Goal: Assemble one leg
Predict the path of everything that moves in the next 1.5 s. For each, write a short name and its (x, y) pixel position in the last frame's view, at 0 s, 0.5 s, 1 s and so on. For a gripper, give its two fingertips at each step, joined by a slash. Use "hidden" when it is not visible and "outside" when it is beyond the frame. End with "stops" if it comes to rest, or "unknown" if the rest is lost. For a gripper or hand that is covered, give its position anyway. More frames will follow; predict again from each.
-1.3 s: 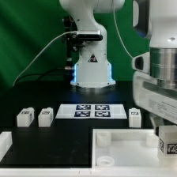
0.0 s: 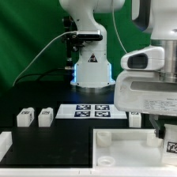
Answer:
white square tabletop: (135, 149) (135, 148) (135, 145) (135, 148)
gripper: (164, 138)/outside (162, 137)/(175, 144) (165, 133)/(164, 142) (165, 133)/(163, 141)

